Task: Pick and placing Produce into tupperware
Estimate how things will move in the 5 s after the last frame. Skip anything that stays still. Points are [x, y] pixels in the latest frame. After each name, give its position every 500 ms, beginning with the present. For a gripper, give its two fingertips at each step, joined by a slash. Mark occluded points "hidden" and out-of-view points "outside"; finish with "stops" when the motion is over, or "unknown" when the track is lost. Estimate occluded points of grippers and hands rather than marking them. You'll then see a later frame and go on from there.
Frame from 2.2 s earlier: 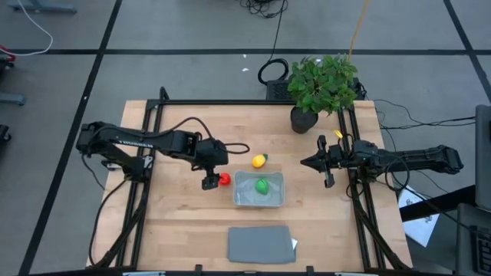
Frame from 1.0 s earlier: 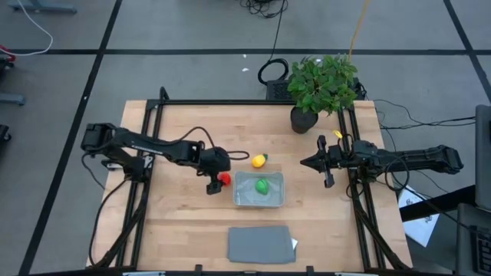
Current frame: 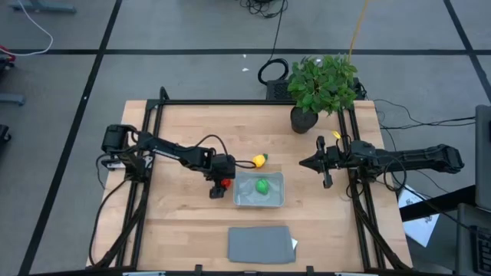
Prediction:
red toy fruit: [225, 181] [222, 180] [220, 172] [213, 180] [205, 189] [204, 197] [203, 206] [203, 210] stops
robot's left gripper: [227, 177]/[226, 190] [225, 177]/[224, 189] [225, 167]/[224, 179] [222, 152]/[221, 166] [223, 147]/[222, 162] [221, 147]/[220, 162] [210, 151]/[210, 166] [198, 175]/[198, 189] [202, 192]/[201, 210] [202, 196]/[202, 215] [204, 203]/[204, 221]

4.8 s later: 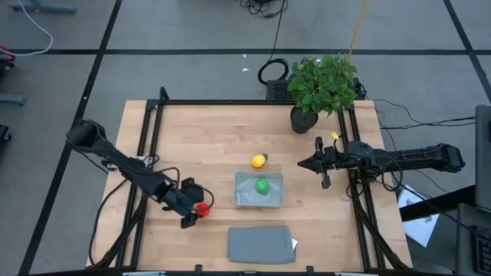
red toy fruit: [203, 210] [203, 211] [203, 211] [203, 210] [202, 200] [201, 187] [199, 174] [199, 163] [197, 156] [202, 152] [218, 149]
robot's left gripper: [203, 199]/[203, 218] [205, 204]/[205, 222] [206, 203]/[206, 219] [206, 205]/[206, 217] [205, 199]/[204, 211] [208, 185]/[206, 198] [207, 170]/[205, 183] [206, 158]/[204, 172] [205, 151]/[203, 165] [209, 146]/[209, 160] [225, 143]/[225, 157]

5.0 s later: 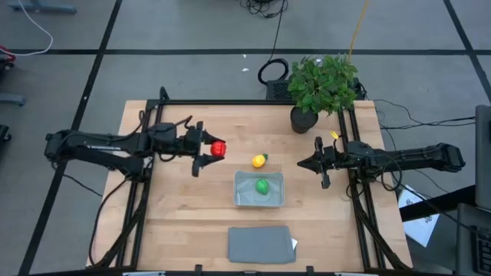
red toy fruit: [218, 149] [233, 143] [238, 145] [244, 149] [248, 163] [251, 171] [250, 184] [247, 186] [248, 188] stops
green toy fruit: [262, 186] [262, 186] [262, 186] [262, 186] [262, 186] [262, 186] [262, 186] [262, 186] [262, 186] [263, 187] [269, 194]
robot's left gripper: [225, 143]/[225, 157] [241, 137]/[239, 152] [250, 136]/[247, 151] [251, 144]/[249, 158] [254, 162]/[250, 174] [257, 169]/[252, 181] [255, 183]/[250, 194] [253, 183]/[246, 193] [256, 182]/[247, 192] [257, 185]/[248, 194] [256, 186]/[247, 195]

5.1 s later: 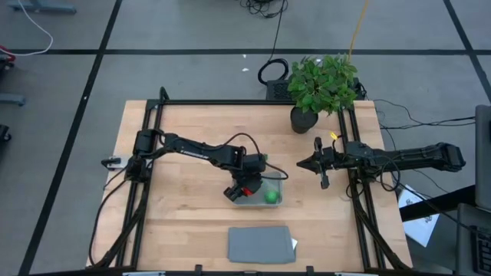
green toy fruit: [271, 196] [268, 190] [266, 184] [260, 193] [257, 196] [263, 195] [264, 195] [261, 196] stops
robot's left gripper: [256, 186]/[247, 195] [254, 186]/[245, 195] [255, 186]/[246, 195] [256, 184]/[245, 194] [259, 180]/[248, 190] [253, 167]/[249, 173] [251, 163]/[251, 163] [239, 148]/[239, 148] [224, 136]/[224, 136] [219, 142]/[219, 142] [209, 142]/[209, 142]

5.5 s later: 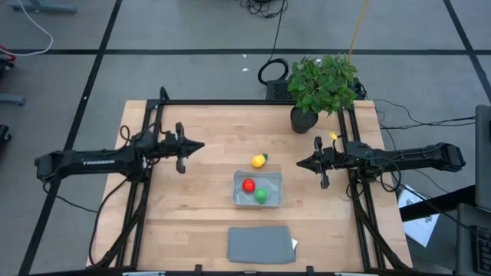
robot's left gripper: [205, 145]/[205, 145] [196, 148]/[196, 148] stops
robot's right gripper: [297, 163]/[297, 163] [297, 164]/[297, 164] [294, 165]/[294, 165] [286, 157]/[286, 157] [270, 161]/[270, 161] [257, 160]/[257, 160] [255, 152]/[255, 152] [259, 153]/[259, 153] [259, 158]/[254, 150] [258, 162]/[252, 147] [259, 165]/[251, 151]

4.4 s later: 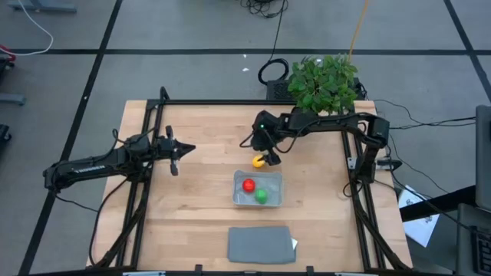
yellow toy lemon: [259, 160] [259, 160] [259, 160] [259, 161] [259, 162] [261, 163] [262, 162] [262, 159] [260, 168] [255, 187] [254, 190]
robot's right gripper: [257, 160]/[251, 146] [260, 165]/[252, 151] [260, 166]/[252, 152] [261, 167]/[254, 153] [261, 169]/[254, 156] [262, 173]/[255, 160] [261, 171]/[257, 163] [260, 167]/[257, 159] [258, 175]/[254, 167] [253, 195]/[248, 187] [253, 199]/[248, 191]

